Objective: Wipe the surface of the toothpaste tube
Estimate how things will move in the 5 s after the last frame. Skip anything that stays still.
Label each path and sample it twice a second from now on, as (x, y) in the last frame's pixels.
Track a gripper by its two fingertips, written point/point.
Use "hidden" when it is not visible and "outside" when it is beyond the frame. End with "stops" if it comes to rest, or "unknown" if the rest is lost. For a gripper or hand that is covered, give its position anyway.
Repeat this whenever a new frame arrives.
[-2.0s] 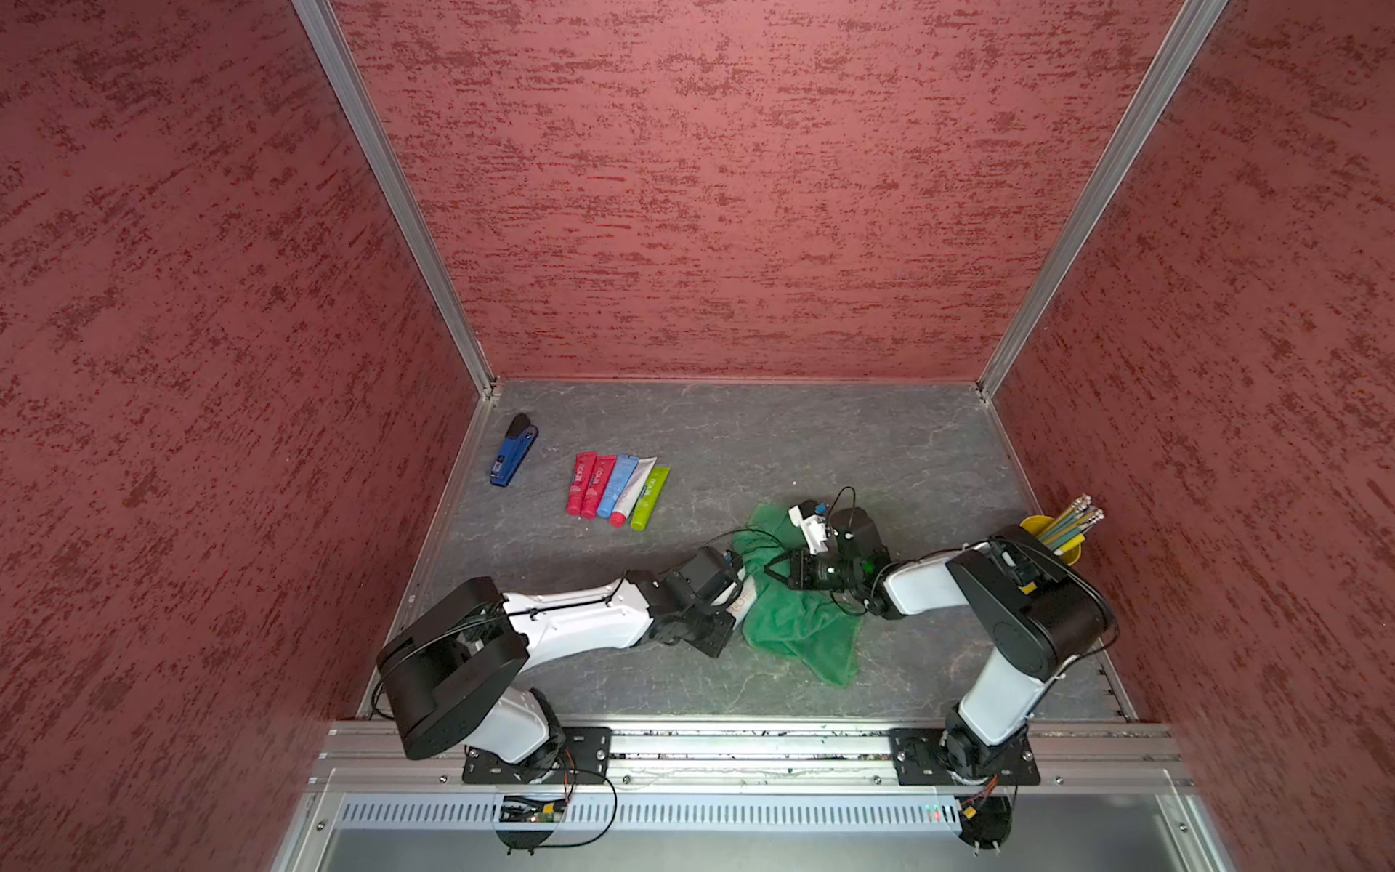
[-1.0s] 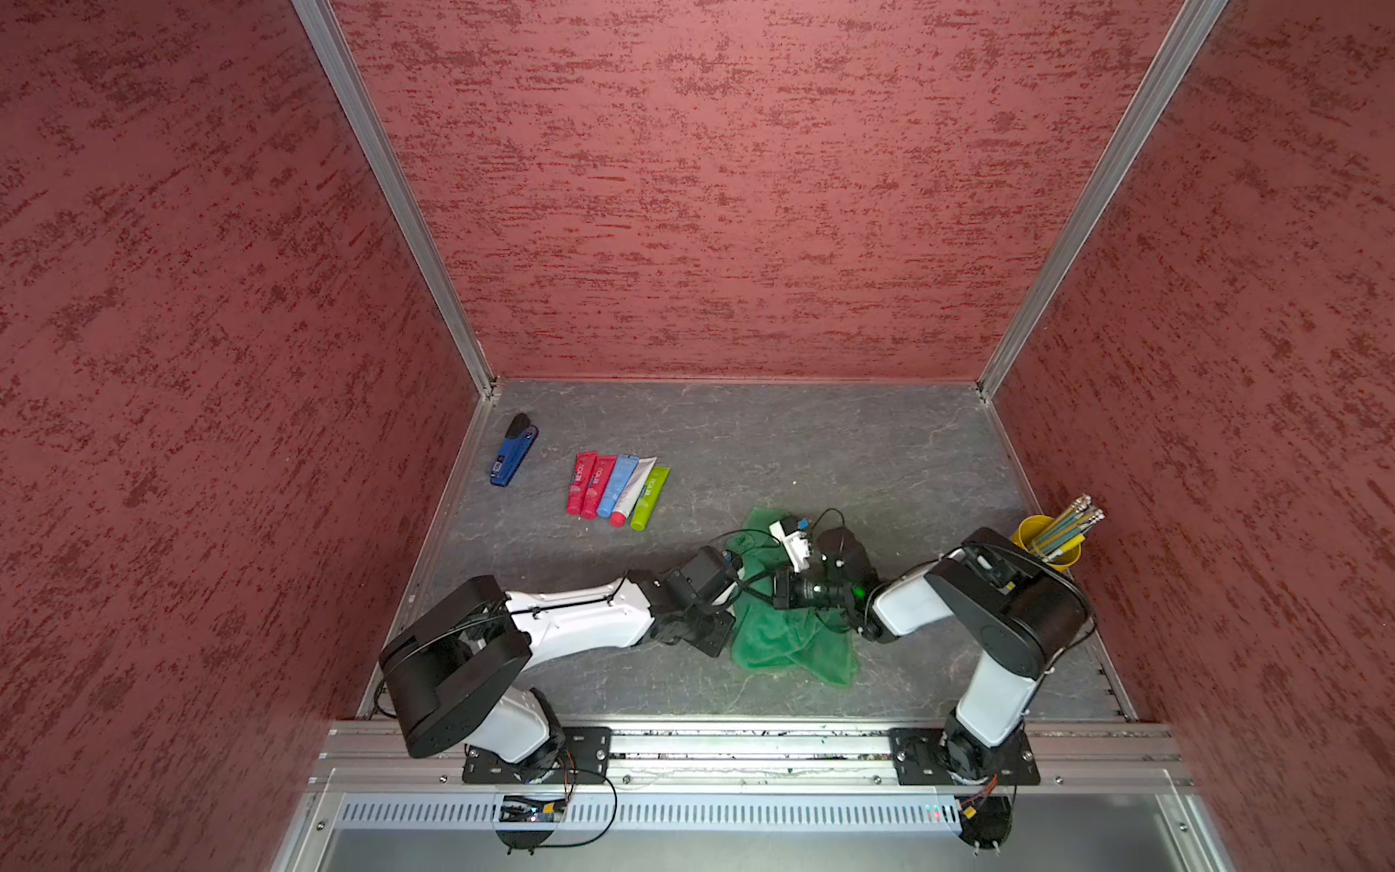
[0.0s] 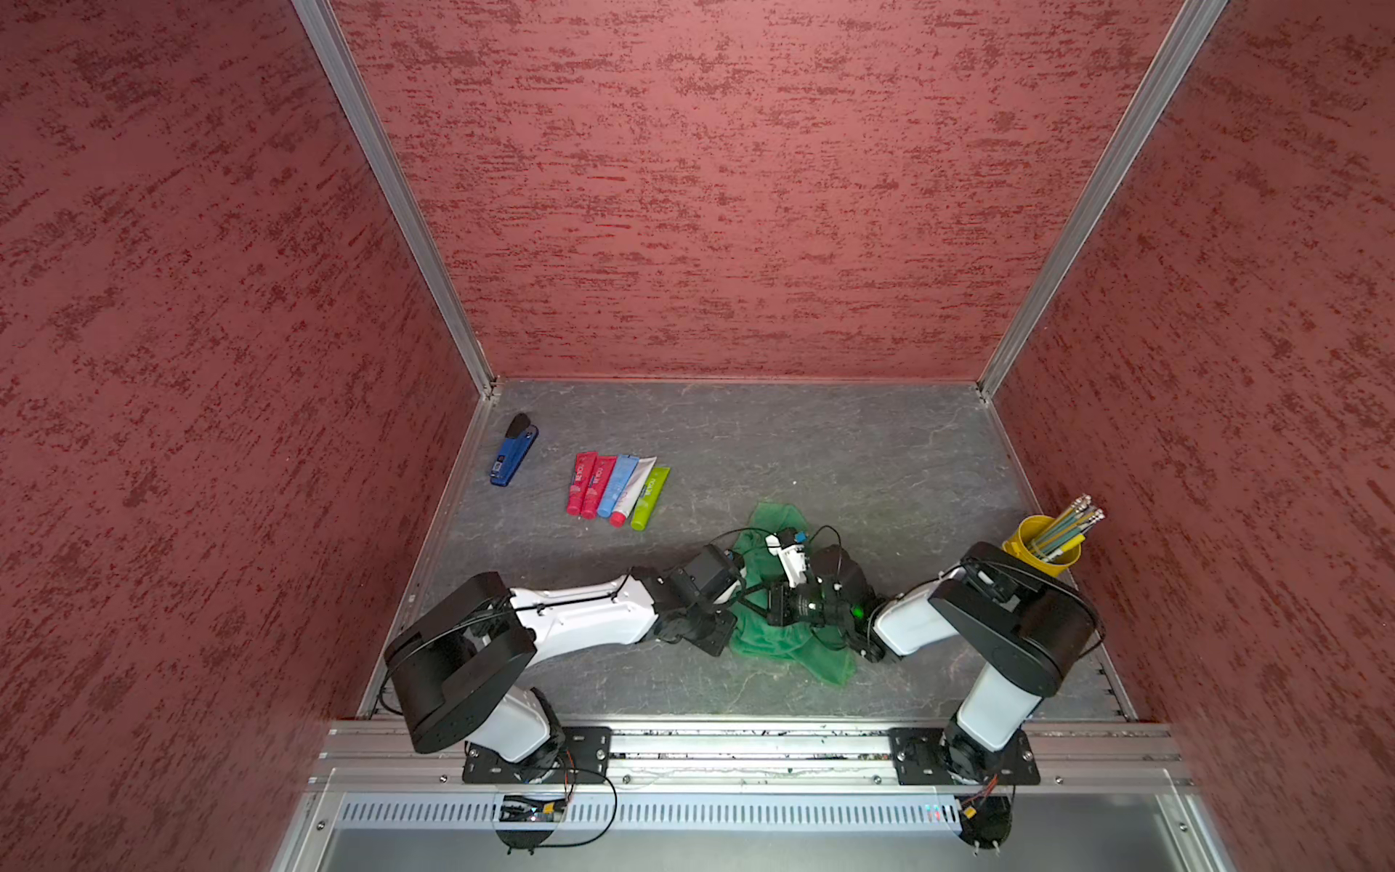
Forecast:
robot's right gripper: (743, 596)/(745, 595) (768, 554)/(770, 554) (735, 593)/(737, 593) (772, 554)/(774, 554) (735, 595)/(737, 595) (770, 556)/(772, 557) (747, 592)/(748, 592) (772, 574)/(774, 574) (768, 568)/(770, 568) (741, 600)/(743, 599) (757, 538)/(759, 538)

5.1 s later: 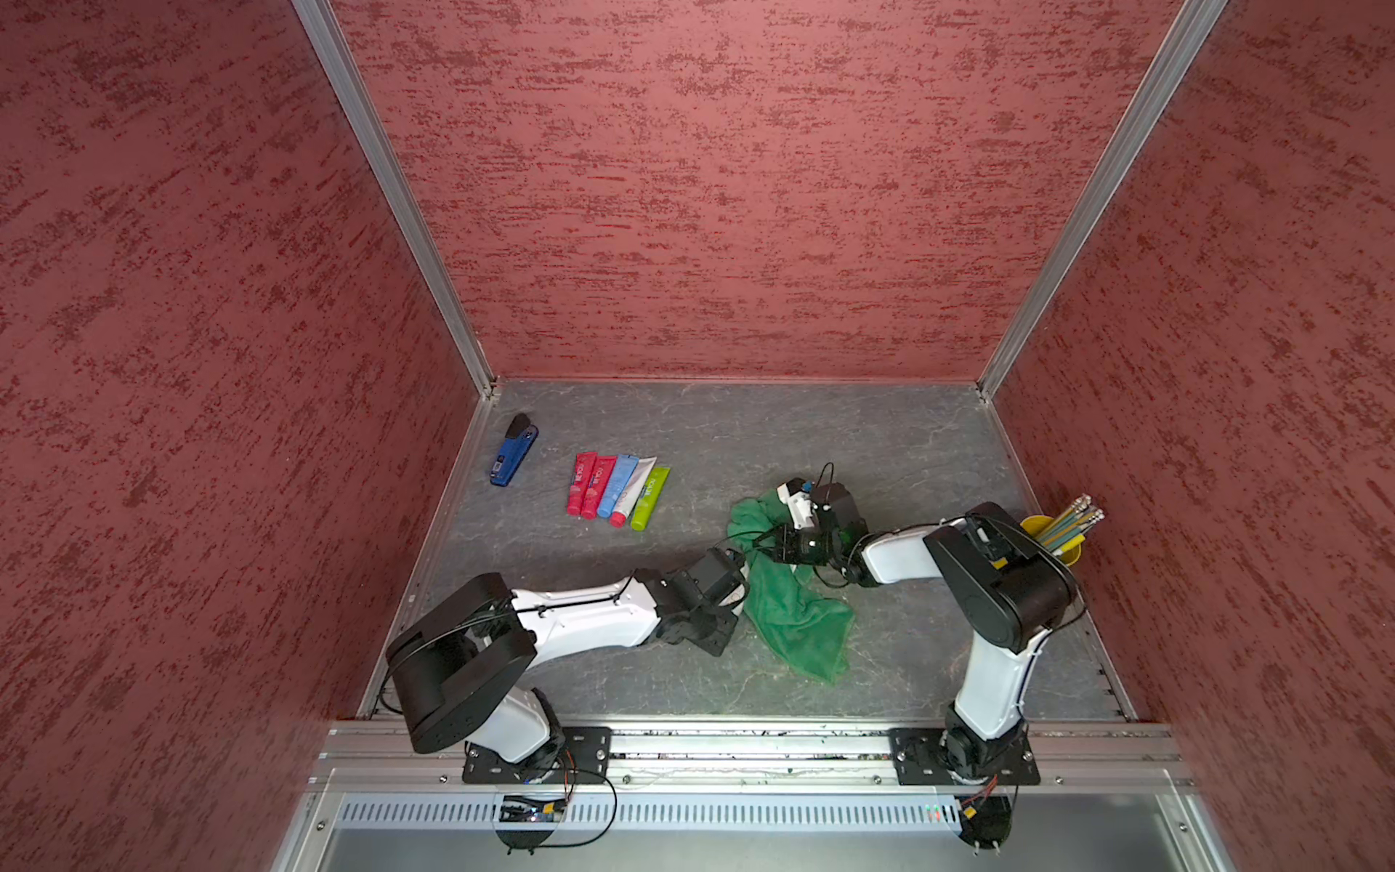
green cloth: (789, 589) (785, 599) (789, 599) (822, 585) (835, 587) (839, 589) (843, 590) (842, 598) stops
white toothpaste tube with orange cap: (737, 597) hidden (739, 597) (743, 585) (717, 572) (711, 571) (693, 547) (685, 527) (675, 509) stops
robot's left gripper: (716, 626)/(727, 632) (716, 637)/(727, 644) (721, 631)/(732, 638) (717, 626)/(728, 632) (695, 614)/(706, 618) (690, 612)/(701, 615) (676, 587)/(688, 589) (676, 564)/(687, 564) (669, 540)/(680, 539) (648, 544)/(671, 545) (678, 506)/(695, 508)
robot's right gripper: (756, 543)/(757, 543) (726, 596)/(727, 595) (770, 569)/(771, 569) (838, 541)/(840, 542) (870, 565)/(873, 566) (856, 529)/(884, 538) (818, 477)/(839, 482) (807, 526)/(822, 529) (825, 571)/(841, 573) (836, 546)/(856, 548) (839, 544)/(860, 546)

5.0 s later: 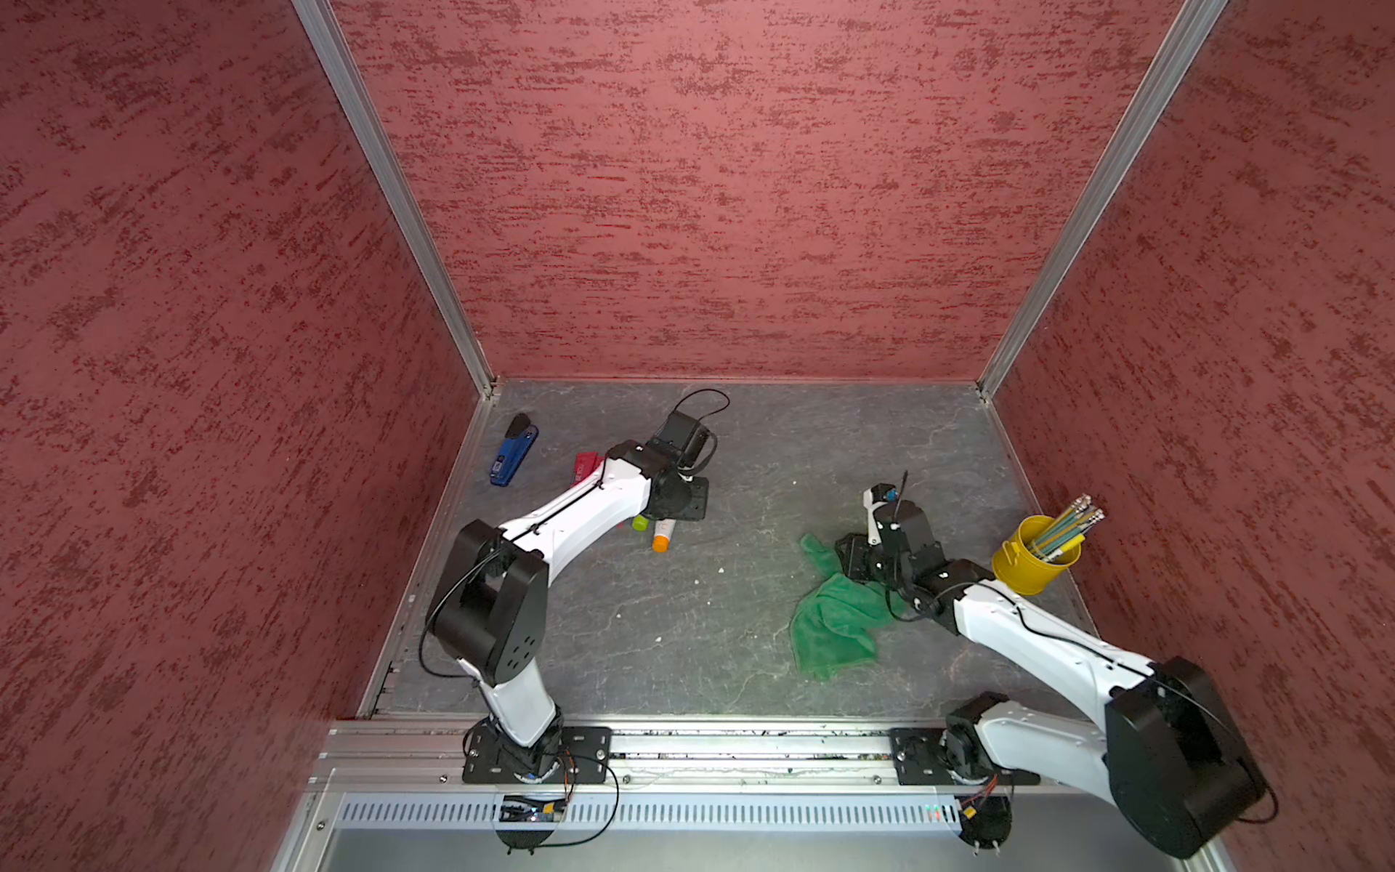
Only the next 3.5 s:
robot's left gripper: (678, 506)/(694, 508) (679, 528)/(692, 530) (677, 526)/(688, 528) (672, 509)/(694, 513) (590, 460)/(630, 460) (522, 503)/(576, 494) (559, 485)/(610, 489) (550, 487)/(600, 486)
robot's right gripper: (839, 544)/(860, 546) (843, 542)/(863, 544) (844, 543)/(865, 545) (849, 526)/(874, 529) (887, 454)/(936, 468) (910, 493)/(965, 505) (926, 492)/(982, 507) (927, 481)/(983, 496)

